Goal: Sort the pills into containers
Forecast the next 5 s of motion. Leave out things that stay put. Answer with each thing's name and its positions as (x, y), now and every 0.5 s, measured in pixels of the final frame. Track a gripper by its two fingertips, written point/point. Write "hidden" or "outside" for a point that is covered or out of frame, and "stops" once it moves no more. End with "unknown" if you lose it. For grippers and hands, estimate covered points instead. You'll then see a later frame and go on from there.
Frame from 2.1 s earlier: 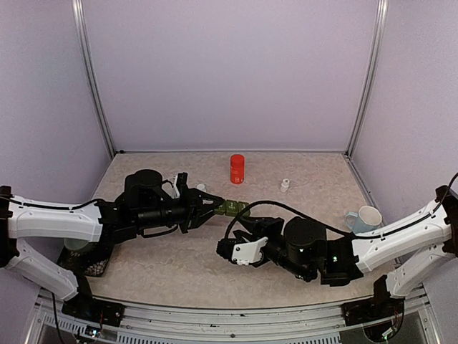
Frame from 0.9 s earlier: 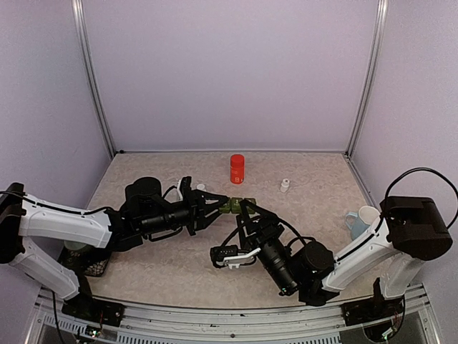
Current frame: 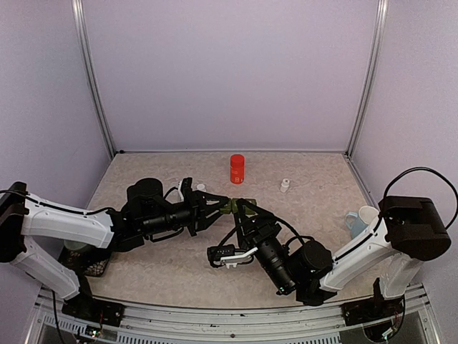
green three-compartment pill organizer: (238, 206) (238, 206) (238, 205) (238, 205) (238, 204) (236, 206) hidden (230, 212) (229, 208) (232, 207) (234, 207)
robot's left gripper: (226, 207)/(227, 200) (227, 207)/(228, 200) (225, 207)/(226, 200) (227, 205)/(227, 198) (225, 206)/(226, 199) (224, 208)/(225, 201) (232, 223)/(233, 216) (219, 215)/(220, 208) (217, 210)/(218, 203) (220, 208)/(221, 202) (222, 208)/(223, 201)
robot's right gripper: (236, 214)/(239, 201) (235, 214)/(241, 200) (236, 214)/(241, 200) (236, 214)/(241, 201) (236, 214)/(240, 201) (235, 213)/(239, 200) (229, 205)/(233, 193) (234, 209)/(240, 195) (233, 212)/(241, 197) (231, 218)/(237, 201) (232, 217)/(237, 201)

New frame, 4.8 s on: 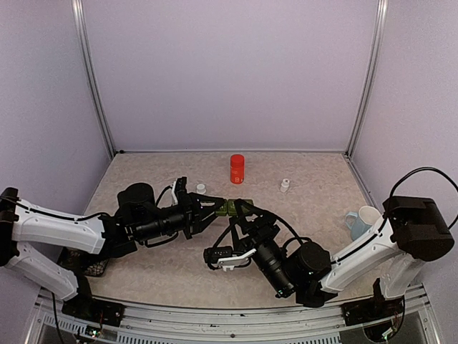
green three-compartment pill organizer: (234, 207) (234, 207) (234, 207) (234, 207) (233, 210) (230, 215) (228, 220) (237, 216) (246, 224) (250, 225) (254, 224)
robot's left gripper: (222, 208)/(223, 202) (222, 208)/(223, 201) (222, 208)/(223, 202) (221, 208)/(222, 202) (223, 208)/(224, 202) (220, 227)/(222, 221) (215, 219)/(217, 214) (224, 211)/(226, 207) (235, 217)/(237, 214) (241, 214)/(244, 211) (243, 216)/(246, 213)
robot's right gripper: (232, 217)/(238, 201) (232, 217)/(237, 201) (230, 214)/(236, 199) (231, 214)/(237, 199) (232, 214)/(236, 199) (235, 203)/(241, 189) (226, 184)/(244, 144) (261, 193)/(265, 182) (269, 211)/(264, 211) (268, 217)/(263, 218) (269, 227)/(264, 227)

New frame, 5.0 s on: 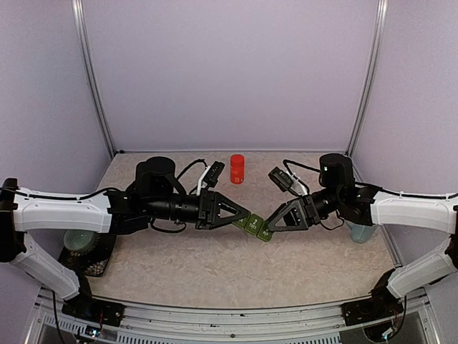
green three-compartment pill organizer: (254, 224) (255, 226) (255, 225) (255, 207) (259, 196) (264, 184) stops
robot's left gripper: (243, 216)/(246, 214) (245, 217)/(248, 215) (244, 217)/(248, 214) (234, 208)/(237, 202) (238, 207)/(240, 200) (248, 197)/(250, 189) (254, 194)/(255, 188) (255, 193)/(256, 188) stops
robot's right gripper: (269, 228)/(263, 229) (267, 234)/(264, 234) (266, 233)/(263, 234) (264, 213)/(262, 213) (267, 196)/(267, 197) (271, 195)/(270, 195) (270, 197)/(270, 197) stops

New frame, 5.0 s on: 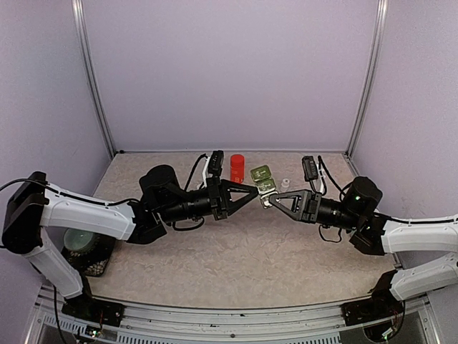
green three-compartment pill organizer: (266, 186) (266, 190) (265, 198) (266, 207) (271, 192) (272, 191) (270, 193) (270, 193) (270, 192) (272, 190) (274, 190)
robot's left gripper: (257, 192)/(257, 191) (257, 196)/(257, 195) (257, 200)/(258, 199) (248, 187)/(248, 187) (252, 201)/(252, 199) (258, 196)/(259, 193) (260, 195)/(260, 192) (261, 194)/(260, 191) (261, 194)/(260, 191) (261, 194)/(259, 190) (266, 189)/(263, 186)
robot's right gripper: (270, 199)/(270, 199) (270, 202)/(269, 203) (270, 208)/(269, 211) (271, 216)/(270, 219) (278, 201)/(275, 205) (277, 202)/(274, 206) (275, 204)/(271, 208) (274, 204)/(271, 208) (273, 205)/(271, 208) (273, 205)/(270, 208) (277, 201)/(273, 204)

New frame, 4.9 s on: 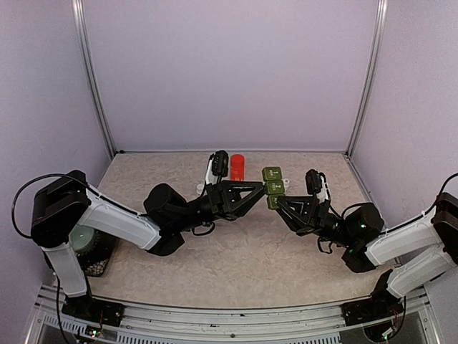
green three-compartment pill organizer: (275, 188) (265, 208) (265, 211) (269, 202) (272, 198) (274, 195) (275, 192) (265, 214) (272, 206) (274, 201) (275, 198)
robot's left gripper: (265, 189)/(262, 186) (273, 185)/(267, 183) (259, 186)/(254, 184) (253, 203)/(253, 199) (262, 199)/(263, 195) (263, 198)/(263, 194) (266, 194)/(266, 191) (271, 194)/(271, 191) (263, 202)/(263, 198) (261, 211)/(262, 206) (265, 206)/(266, 201)
robot's right gripper: (276, 202)/(273, 205) (271, 211)/(268, 214) (269, 221)/(268, 225) (277, 208)/(274, 212) (276, 208)/(274, 212) (275, 207)/(273, 210) (277, 204)/(275, 207) (269, 225)/(269, 228) (278, 215)/(278, 218) (279, 210)/(279, 213) (280, 209)/(279, 211)

